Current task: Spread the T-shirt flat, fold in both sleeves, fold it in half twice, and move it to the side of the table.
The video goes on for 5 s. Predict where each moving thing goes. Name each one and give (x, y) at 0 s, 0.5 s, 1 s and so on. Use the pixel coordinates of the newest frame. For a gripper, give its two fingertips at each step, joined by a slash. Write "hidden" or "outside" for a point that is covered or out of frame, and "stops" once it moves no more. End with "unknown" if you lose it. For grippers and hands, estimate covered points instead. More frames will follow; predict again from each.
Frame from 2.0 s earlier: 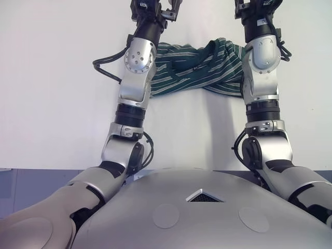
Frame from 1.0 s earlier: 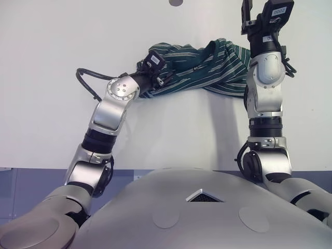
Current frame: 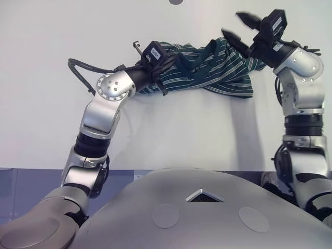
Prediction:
green striped T-shirt: (201, 68) (202, 68) (203, 68) (201, 87) (197, 118) (194, 129) (194, 107) (193, 86) (193, 72) (191, 69) (197, 66)
left gripper: (176, 54)/(178, 56) (180, 53)/(181, 55) (183, 53)/(184, 55) (183, 71)/(184, 73) (181, 101)/(181, 103) (177, 104)/(177, 106) (170, 66)/(171, 69) (162, 29)/(164, 31) (159, 18)/(161, 19) (160, 46)/(162, 47) (172, 56)/(175, 58)
right gripper: (222, 29)/(236, 13) (219, 34)/(228, 24) (217, 39)/(220, 35) (213, 64)/(213, 61) (207, 101)/(208, 99) (206, 108)/(206, 105) (209, 67)/(211, 65) (213, 26)/(215, 25) (219, 8)/(224, 5) (228, 22)/(240, 16) (244, 42)/(252, 38)

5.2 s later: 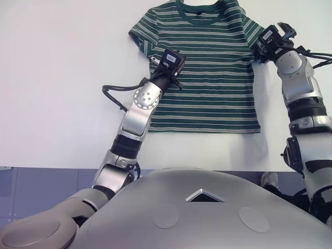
green striped T-shirt: (202, 65) (202, 65) (186, 76) (182, 79) (182, 79) (180, 79) (181, 79) (182, 80) stops
left gripper: (180, 56)/(183, 58) (156, 56)/(159, 58) (129, 43)/(140, 46) (115, 39)/(125, 50) (112, 48)/(117, 58) (103, 35)/(106, 38) (131, 20)/(134, 21) (144, 11)/(146, 14) (150, 5)/(152, 10) (154, 0)/(157, 7) (154, 1)/(156, 9)
right gripper: (253, 51)/(256, 49) (233, 0)/(262, 0) (241, 3)/(269, 0) (235, 7)/(265, 1) (230, 7)/(260, 1) (228, 7)/(258, 1) (227, 7)/(257, 1) (230, 19)/(251, 19) (234, 33)/(244, 42) (234, 45)/(236, 59) (219, 43)/(222, 51)

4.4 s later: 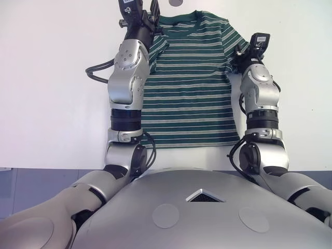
green striped T-shirt: (183, 80) (182, 82) (182, 83) (181, 84) (181, 84) (181, 84) (181, 84) (181, 84) (181, 75) (172, 112) (173, 85)
left gripper: (155, 0)/(157, 6) (154, 1)/(156, 8) (153, 2)/(156, 10) (151, 8)/(156, 20) (138, 47)/(151, 71) (119, 119)/(114, 138) (141, 121)/(137, 139) (145, 130)/(142, 133) (145, 115)/(143, 118) (125, 172)/(123, 176) (135, 72)/(133, 76)
right gripper: (237, 45)/(239, 60) (222, 43)/(225, 53) (207, 41)/(210, 45) (200, 46)/(206, 41) (225, 87)/(238, 69) (243, 154)/(251, 138) (236, 143)/(243, 127) (232, 139)/(231, 135) (232, 100)/(232, 96) (231, 171)/(232, 167) (228, 74)/(228, 71)

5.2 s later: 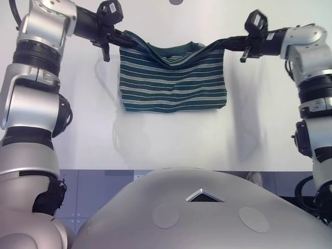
green striped T-shirt: (173, 77) (172, 71) (174, 74) (181, 81) (200, 102) (200, 101) (201, 99) (202, 100) (203, 98) (191, 108) (182, 110)
left gripper: (138, 43)/(136, 46) (125, 36)/(125, 42) outside outside (179, 67)/(180, 84) (164, 111)/(156, 125) (181, 109)/(173, 120) (179, 108)/(175, 111) (180, 105)/(176, 109) (156, 128)/(153, 131) (147, 121)/(146, 127)
right gripper: (218, 45)/(218, 42) (222, 42)/(226, 37) (174, 72)/(175, 64) (147, 104)/(146, 93) (207, 135)/(205, 124) (239, 151)/(240, 135) (212, 145)/(208, 129) (220, 134)/(220, 118) (209, 141)/(207, 135) (216, 143)/(216, 138) (213, 129)/(215, 122)

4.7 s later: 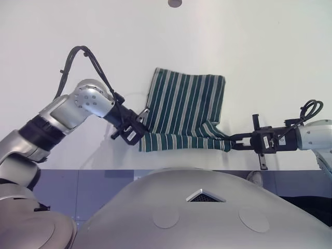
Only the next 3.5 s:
green striped T-shirt: (186, 113) (180, 108) (174, 104) (173, 100) (174, 96) (144, 78) (114, 59) (84, 41)
left gripper: (146, 137)/(144, 140) (148, 110)/(148, 119) (150, 82)/(151, 98) (162, 75)/(164, 97) (180, 81)/(184, 109) outside outside outside
right gripper: (218, 144)/(219, 139) (209, 119)/(213, 110) (200, 94)/(207, 82) (213, 73)/(224, 65) (240, 55)/(257, 54) (236, 37)/(257, 36) (231, 18)/(256, 18) (227, 0)/(256, 0)

